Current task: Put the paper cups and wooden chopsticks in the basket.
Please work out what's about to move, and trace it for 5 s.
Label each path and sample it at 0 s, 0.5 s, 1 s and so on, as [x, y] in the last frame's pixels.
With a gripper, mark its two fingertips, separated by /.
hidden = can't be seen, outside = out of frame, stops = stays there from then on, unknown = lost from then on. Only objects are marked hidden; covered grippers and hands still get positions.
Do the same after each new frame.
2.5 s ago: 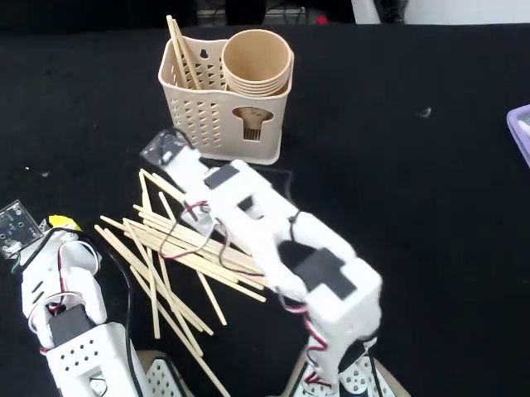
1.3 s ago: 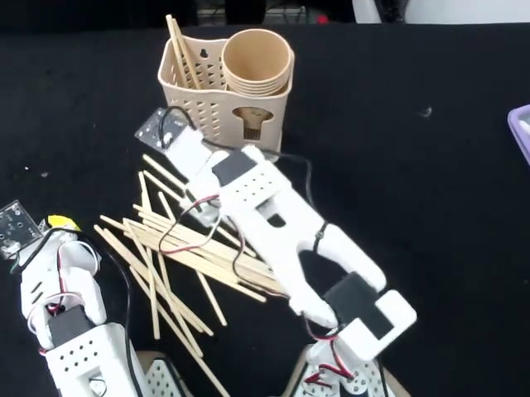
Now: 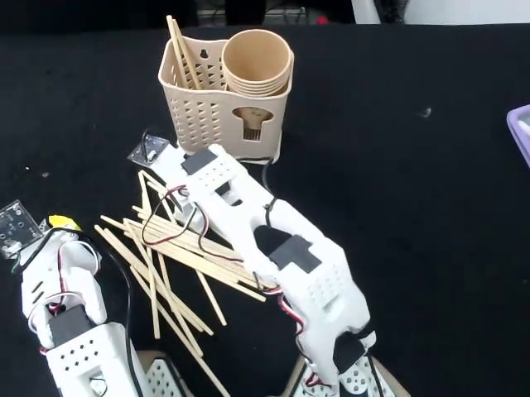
wooden chopstick: [201, 213] [190, 190] [163, 111] [168, 63] [181, 47] [184, 54] [186, 66] stops
wooden chopstick: [199, 215] [189, 191] [162, 112] [167, 64] [180, 49] [183, 58] [185, 73] stops
wooden chopstick: [220, 262] [222, 263] [231, 268] [236, 271] [245, 275] [251, 277] [255, 279] [267, 285] [277, 289] [272, 287] [269, 286]
left gripper: [51, 227]/[63, 220] [51, 227]/[63, 220] [51, 227]/[63, 220] [51, 227]/[63, 220] [53, 225]/[64, 219] [54, 224]/[65, 218] [55, 224]/[67, 217] [62, 223]/[75, 216] [74, 221]/[88, 215] [104, 218]/[122, 215] [129, 215]/[150, 215]
right gripper: [190, 215]/[200, 205] [187, 194]/[194, 187] [159, 117]/[169, 109] [142, 36]/[156, 31] [151, 7]/[164, 3] [161, 16]/[180, 8] [171, 46]/[198, 36] [205, 160]/[225, 148] [241, 252]/[256, 240] [286, 255]/[301, 247] [321, 258]/[338, 252]

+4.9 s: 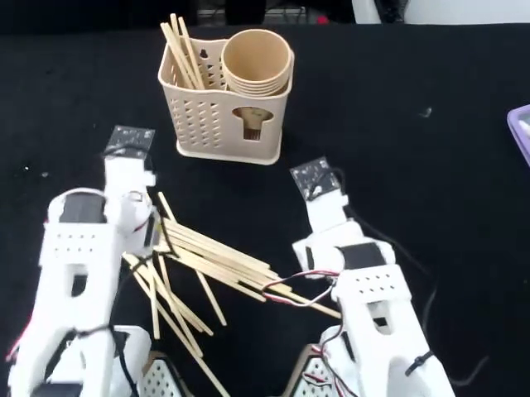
wooden chopstick: [183, 259] [183, 259] [183, 259] [183, 259] [183, 259] [183, 259] [183, 259] [183, 259] [183, 262] [182, 266] [186, 275]
wooden chopstick: [194, 254] [194, 255] [194, 256] [195, 257] [195, 257] [195, 257] [195, 257] [195, 257] [187, 258] [179, 258] [180, 267]
wooden chopstick: [202, 237] [204, 233] [207, 230] [208, 228] stops
left gripper: [128, 215]/[149, 215] [133, 214]/[154, 214] [137, 212]/[159, 212] [141, 216]/[164, 219] [146, 227]/[170, 237] [151, 238]/[175, 255] [154, 237]/[178, 255] [167, 240]/[192, 261] [170, 246]/[190, 265] [172, 252]/[188, 269] [178, 263]/[187, 275]

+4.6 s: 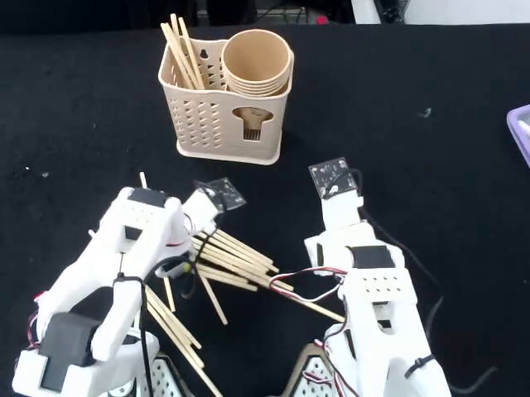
wooden chopstick: [223, 258] [223, 258] [223, 258] [225, 250] [228, 242] [230, 241] [233, 252] [236, 261] stops
wooden chopstick: [182, 266] [186, 276] [186, 276] [181, 270] [176, 264] [171, 266] [160, 185] [146, 94] [166, 51] [181, 50] [187, 56]
wooden chopstick: [177, 258] [181, 268] [181, 268] [188, 248] [195, 228] [201, 202] [198, 190] [196, 180] stops
wooden chopstick: [210, 227] [210, 227] [210, 227] [212, 220] [214, 213] [215, 208] stops
wooden chopstick: [214, 237] [214, 237] [214, 237] [216, 229] [218, 221] [220, 215] stops
wooden chopstick: [201, 238] [201, 238] [201, 238] [202, 231] [202, 224] [203, 218] stops
left gripper: [172, 253]/[187, 270] [180, 265]/[186, 275] [180, 265]/[189, 275] [176, 261]/[184, 273] [173, 258]/[180, 271] [167, 261]/[173, 275] [157, 181]/[166, 192] [142, 94]/[156, 99] [144, 10]/[159, 7] [162, 10]/[176, 7] [168, 31]/[188, 30]

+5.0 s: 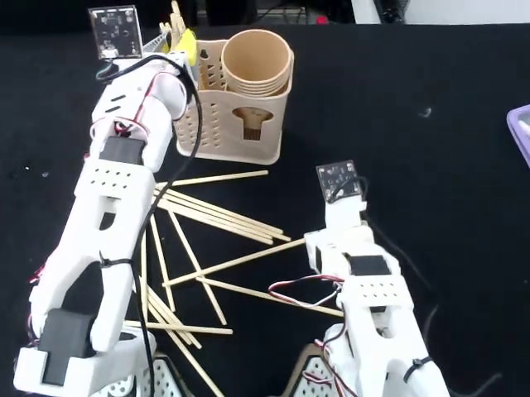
beige plastic basket: [226, 101] [226, 101] [226, 101] [222, 106] [225, 110] [228, 112] [225, 109] stops
stack of paper cups: [257, 76] [257, 76] [257, 76] [247, 84] [252, 88] [258, 87] [255, 79] stops
wooden chopstick: [186, 66] [186, 66] [186, 66] [180, 77] [180, 85] [181, 90] [182, 84] stops
wooden chopstick: [185, 73] [185, 73] [185, 73] [178, 83] [176, 91] stops
wooden chopstick: [187, 56] [184, 70] [184, 73] [176, 84] [175, 92] stops
left gripper: [168, 31]/[188, 30] [136, 33]/[153, 30] [145, 54]/[164, 52] [148, 77]/[168, 76] [152, 85]/[171, 85] [155, 87]/[175, 86] [148, 83]/[174, 81] [119, 116]/[143, 113] [90, 149]/[113, 145] [75, 180]/[96, 174] [82, 208]/[99, 201]
right gripper: [331, 253]/[348, 250] [331, 253]/[348, 250] [331, 253]/[348, 250] [331, 253]/[348, 250] [331, 253]/[348, 250] [331, 253]/[348, 250] [331, 253]/[348, 249] [331, 252]/[347, 247] [330, 250]/[346, 245] [315, 253]/[330, 244] [279, 260]/[289, 247]

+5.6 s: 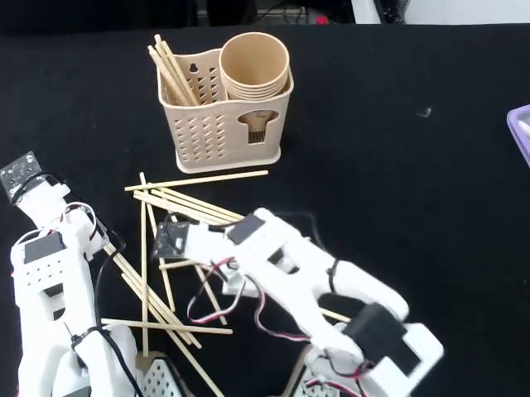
wooden chopstick: [275, 294] [279, 288] [281, 282] [281, 282] [281, 282] [280, 280] [280, 279] [284, 280] [282, 281] [280, 223] [239, 105]
wooden chopstick: [234, 256] [232, 263] [239, 256] [261, 267] [270, 270] [271, 273] [272, 275] [283, 276] [280, 278] [281, 221] [241, 104]
right gripper: [235, 268]/[240, 250] [237, 269]/[241, 259] [247, 263]/[251, 255] [267, 277]/[275, 263] [270, 285]/[279, 265] [272, 283]/[279, 268] [273, 281]/[279, 272] [277, 283]/[285, 270] [275, 282]/[281, 273] [274, 224]/[281, 216] [222, 86]/[234, 81]

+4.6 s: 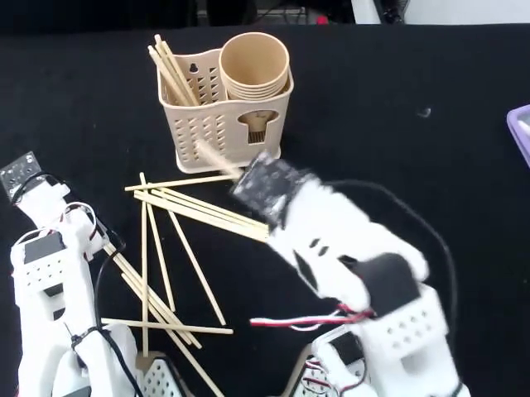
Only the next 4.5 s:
wooden chopstick: [280, 208] [229, 79] [191, 64] [182, 68] [190, 81] stops
wooden chopstick: [282, 207] [231, 79] [193, 63] [183, 69] [186, 85] stops
wooden chopstick: [215, 208] [215, 208] [215, 208] [215, 208] [215, 208] [219, 213] [224, 218] [222, 218] [219, 215] [218, 213]
wooden chopstick: [220, 215] [220, 215] [220, 215] [220, 215] [220, 215] [214, 215] [208, 216] [222, 239] [227, 236] [228, 232]
wooden chopstick: [203, 218] [203, 218] [203, 218] [203, 218] [203, 218] [206, 221] [210, 223] [218, 243] [217, 249] [216, 250]
right gripper: [273, 210]/[282, 201] [209, 55]/[222, 51] [170, 32]/[184, 26] [180, 86]/[195, 77] [207, 170]/[229, 154] [212, 201]/[231, 184] [217, 233]/[234, 213] [232, 248]/[246, 229] [229, 243]/[242, 223] [222, 236]/[236, 216]

